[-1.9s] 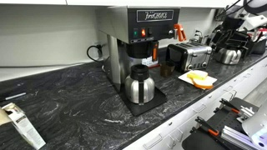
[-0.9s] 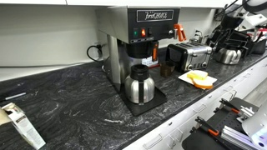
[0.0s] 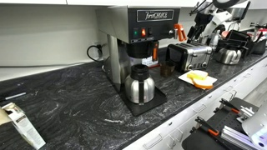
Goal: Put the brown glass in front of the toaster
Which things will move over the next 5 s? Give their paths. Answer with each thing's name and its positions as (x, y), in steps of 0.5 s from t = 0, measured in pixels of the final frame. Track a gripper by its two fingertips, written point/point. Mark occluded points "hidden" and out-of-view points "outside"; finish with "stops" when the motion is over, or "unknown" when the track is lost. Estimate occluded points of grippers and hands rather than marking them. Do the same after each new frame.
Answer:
brown glass: (167, 69) (167, 69) (167, 69) (167, 69) (167, 69) (167, 69) (167, 69) (167, 69) (166, 69) (165, 67) (164, 63)
robot gripper: (187, 44)/(199, 46) (181, 46)/(191, 49) (174, 48)/(184, 51) (169, 58)/(176, 62) (166, 62)/(171, 66) (165, 65)/(171, 69) (164, 68)/(170, 72) (164, 68)/(168, 72) (164, 69)/(167, 71) (164, 66)/(166, 67) (163, 61)/(165, 63)

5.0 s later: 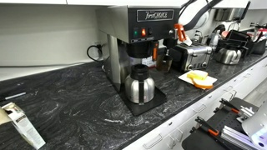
brown glass: (164, 63) (180, 63) (195, 63) (222, 56) (228, 52) (237, 50) (246, 48) (250, 49) (250, 49) (248, 50) (247, 51)
robot gripper: (163, 61)/(165, 63) (179, 60)/(180, 62) (196, 59)/(196, 61) (217, 53)/(216, 55) (223, 49)/(222, 51) (232, 46)/(230, 47) (240, 43)/(238, 44) (243, 44)/(241, 45) (243, 44)/(241, 46) (240, 45)/(238, 46) (239, 46)/(237, 48)

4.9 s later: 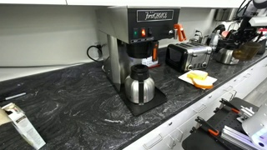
brown glass: (247, 51) (246, 52) (240, 53) (232, 56) (226, 59) (222, 61) (218, 63) (217, 68) stops
robot gripper: (239, 46)/(237, 48) (238, 47)/(236, 48) (232, 48)/(230, 49) (225, 51)/(223, 52) (220, 54)/(217, 55) (216, 56)/(213, 57) (212, 59)/(210, 60) (211, 63)/(209, 64) (214, 63)/(206, 62) (217, 61)/(203, 58) (224, 48)/(207, 46)

